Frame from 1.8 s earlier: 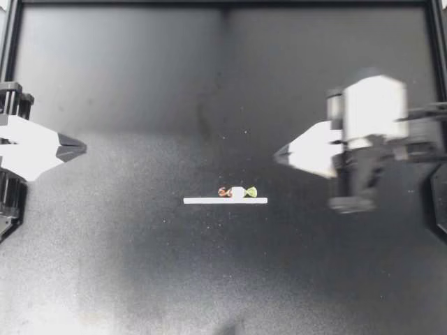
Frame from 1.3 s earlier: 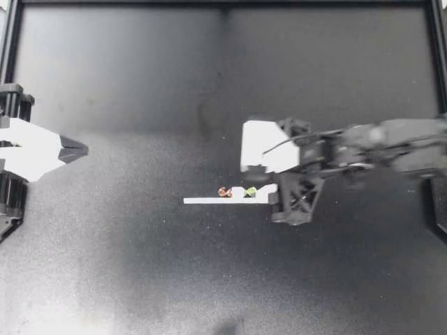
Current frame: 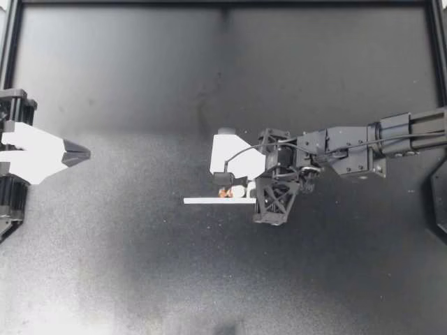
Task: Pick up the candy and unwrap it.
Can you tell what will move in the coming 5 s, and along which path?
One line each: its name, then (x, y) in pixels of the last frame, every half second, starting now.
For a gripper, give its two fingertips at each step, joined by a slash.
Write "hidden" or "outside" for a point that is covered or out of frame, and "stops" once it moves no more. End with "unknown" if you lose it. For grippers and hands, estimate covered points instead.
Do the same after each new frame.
wrapped candy: (237, 192) (242, 189) (247, 173) (238, 164) (228, 163) (223, 165) (224, 165) (228, 169) (227, 169) (221, 167) (220, 166)
robot's left gripper: (77, 151)/(77, 153) (82, 153)/(82, 155) (132, 157)/(131, 169) (186, 146)/(186, 185) (197, 145)/(196, 184) (200, 156)/(200, 168) (188, 160)/(188, 160) (183, 157)/(183, 157) (185, 152)/(185, 165) (192, 139)/(193, 175) (196, 156)/(196, 162)
robot's right gripper: (254, 194)/(255, 179) (256, 187)/(256, 185) (262, 170)/(262, 168) (255, 160)/(256, 158) (243, 163)/(243, 161) (240, 165)/(240, 163) (243, 169)/(243, 167) (248, 171)/(248, 169) (247, 171)/(247, 169) (241, 169)/(241, 167) (240, 168)/(240, 166)

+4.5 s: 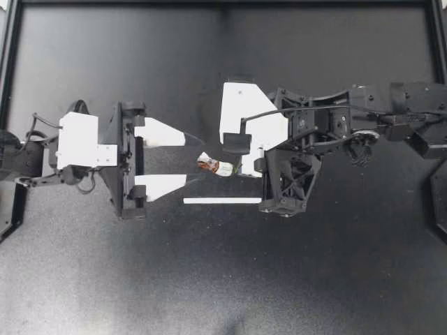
wrapped candy: (221, 167) (220, 166) (219, 166) (218, 167) (218, 168) (219, 177) (217, 179) (216, 185) (214, 185) (211, 185) (209, 177)
robot's left gripper: (192, 139)/(193, 175) (196, 156)/(196, 162) (191, 158)/(191, 160) (191, 158)/(191, 160) (190, 157)/(190, 159) (189, 170)/(189, 171) (183, 175)/(183, 176) (182, 184)/(182, 184) (179, 185)/(179, 185) (179, 185)/(179, 186) (173, 183)/(173, 184)
robot's right gripper: (241, 169)/(241, 167) (240, 168)/(240, 166) (240, 168)/(241, 167) (236, 166)/(236, 165) (238, 172)/(238, 160) (237, 173)/(239, 131) (244, 160)/(246, 121) (230, 179)/(221, 147) (217, 180)/(207, 154) (212, 188)/(203, 166) (206, 170)/(206, 170)

